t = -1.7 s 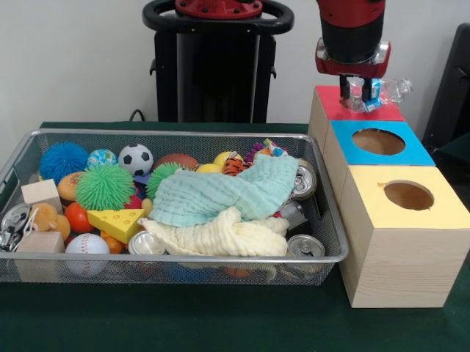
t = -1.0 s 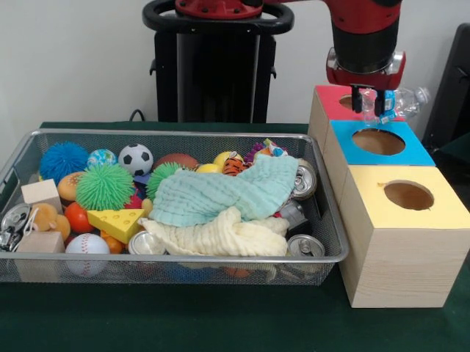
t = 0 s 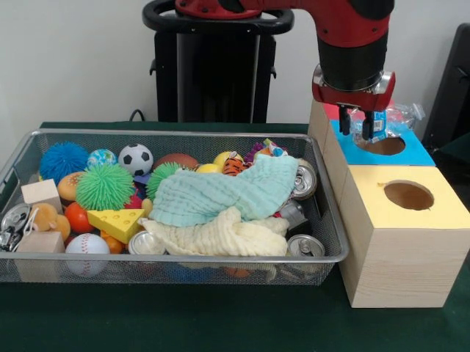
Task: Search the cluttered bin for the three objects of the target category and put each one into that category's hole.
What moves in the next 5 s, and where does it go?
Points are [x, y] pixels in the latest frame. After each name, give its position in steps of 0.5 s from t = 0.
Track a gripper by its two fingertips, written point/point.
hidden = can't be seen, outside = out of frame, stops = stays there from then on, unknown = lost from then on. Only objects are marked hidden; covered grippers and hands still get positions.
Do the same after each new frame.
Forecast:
clear plastic bottle with blue label: [386, 123] [393, 130] [399, 136] [399, 135] [399, 135] [398, 135] [398, 134] stops
gripper: [358, 137]/[347, 135] [370, 148]/[359, 146] stops

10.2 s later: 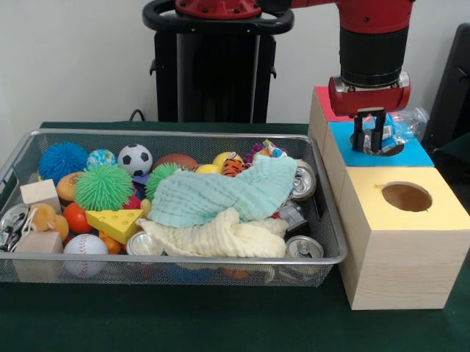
clear plastic bottle with blue label: [393, 131] [393, 130] [393, 130] [393, 130] [393, 130] [393, 129] [392, 128] [390, 128] [384, 133] stops
gripper: [365, 152]/[361, 152] [365, 151]/[361, 152] [365, 151]/[361, 152] [365, 151]/[361, 151] [364, 150]/[360, 150] [364, 149]/[360, 149] [360, 141]/[355, 141] [340, 122]/[340, 122] [331, 117]/[331, 117] [324, 113]/[324, 113] [310, 107]/[310, 107]

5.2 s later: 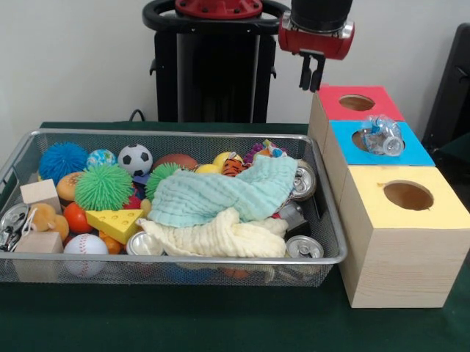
gripper: [306, 88]/[306, 88] [331, 71]/[331, 71] [358, 74]/[358, 74] [363, 80]/[363, 80] [371, 75]/[371, 75] [388, 62]/[388, 62] [399, 61]/[399, 61] [388, 63]/[388, 63] [373, 77]/[373, 77] [366, 106]/[366, 106] [368, 113]/[368, 113]

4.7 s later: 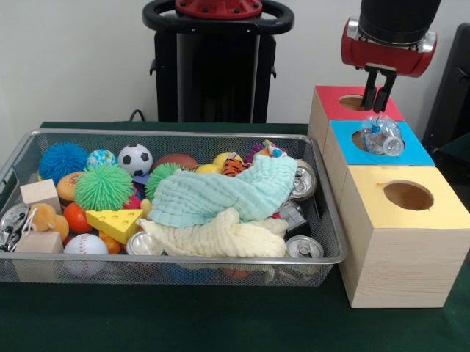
gripper: [366, 109]/[366, 109] [368, 116]/[368, 116] [366, 134]/[366, 134] [363, 135]/[363, 135] [366, 127]/[366, 127] [369, 123]/[369, 123] [391, 110]/[391, 110] [392, 113]/[392, 113] [382, 122]/[382, 122] stops

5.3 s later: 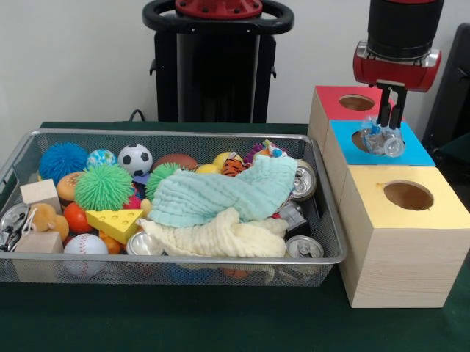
clear plastic bottle with blue label: [383, 136] [383, 136] [391, 134] [397, 133] [397, 134] [392, 134] [391, 136] [391, 136] hidden hidden hidden
gripper: [383, 126]/[383, 126] [384, 127]/[384, 127] [387, 135]/[387, 135] [386, 141]/[386, 141] [386, 145]/[386, 145] [383, 148]/[383, 148] [365, 146]/[365, 146] [361, 146]/[361, 146] [363, 140]/[363, 140] [362, 138]/[362, 138] [355, 156]/[355, 156]

